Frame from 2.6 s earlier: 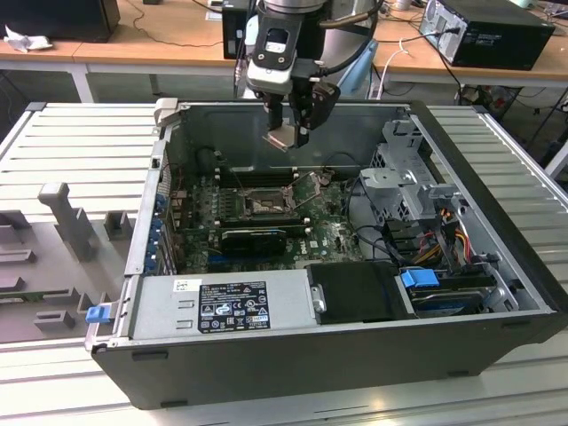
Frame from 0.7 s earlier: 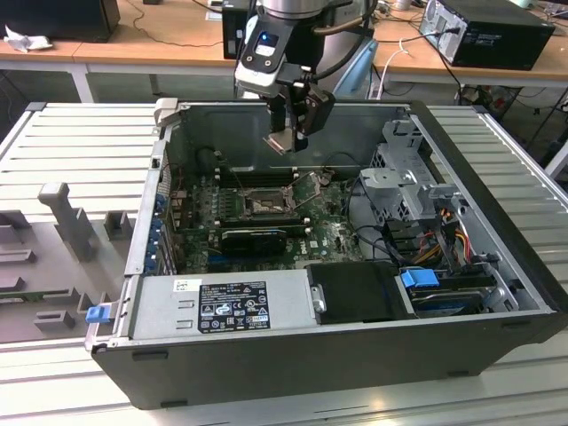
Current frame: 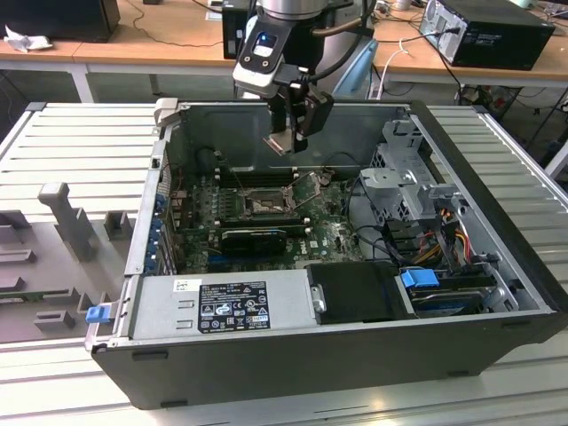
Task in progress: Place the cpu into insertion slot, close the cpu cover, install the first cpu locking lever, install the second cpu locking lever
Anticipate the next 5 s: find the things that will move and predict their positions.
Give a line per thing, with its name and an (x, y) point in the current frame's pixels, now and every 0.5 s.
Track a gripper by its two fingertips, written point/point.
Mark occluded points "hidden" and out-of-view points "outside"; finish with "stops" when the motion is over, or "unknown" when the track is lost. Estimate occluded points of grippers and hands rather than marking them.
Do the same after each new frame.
silver CPU chip: (284, 141) (284, 142) (284, 142) (284, 143) (285, 144) (285, 145) (284, 147) (284, 149) (283, 151) (282, 153) (283, 156)
gripper: (297, 153)/(280, 136) (297, 153)/(281, 136) (297, 154)/(282, 136) (297, 155)/(283, 137) (296, 156)/(285, 138) (295, 157)/(286, 139) (295, 159)/(286, 140) (294, 161)/(285, 142) (292, 163)/(283, 145) stops

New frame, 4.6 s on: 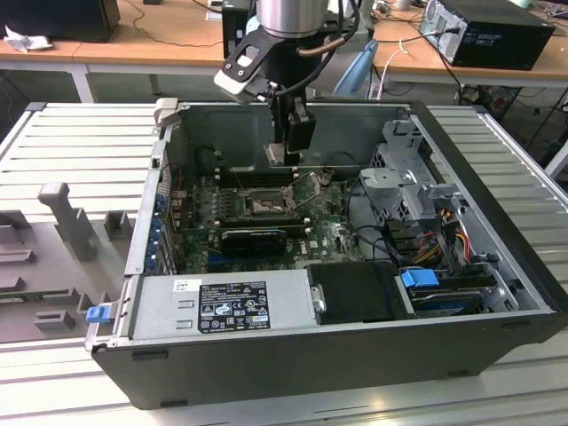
silver CPU chip: (282, 154) (283, 156) (283, 159) (283, 162) (284, 165) (283, 170) (282, 175) (278, 180) (276, 185) (275, 191) (274, 194)
gripper: (291, 166)/(283, 147) (290, 167)/(282, 148) (289, 169)/(284, 150) (288, 174)/(283, 155) (287, 177)/(284, 158) (286, 184)/(285, 165) (286, 188)/(283, 169) (281, 194)/(278, 175) (280, 198)/(276, 179) (279, 203)/(275, 184) (277, 205)/(274, 187)

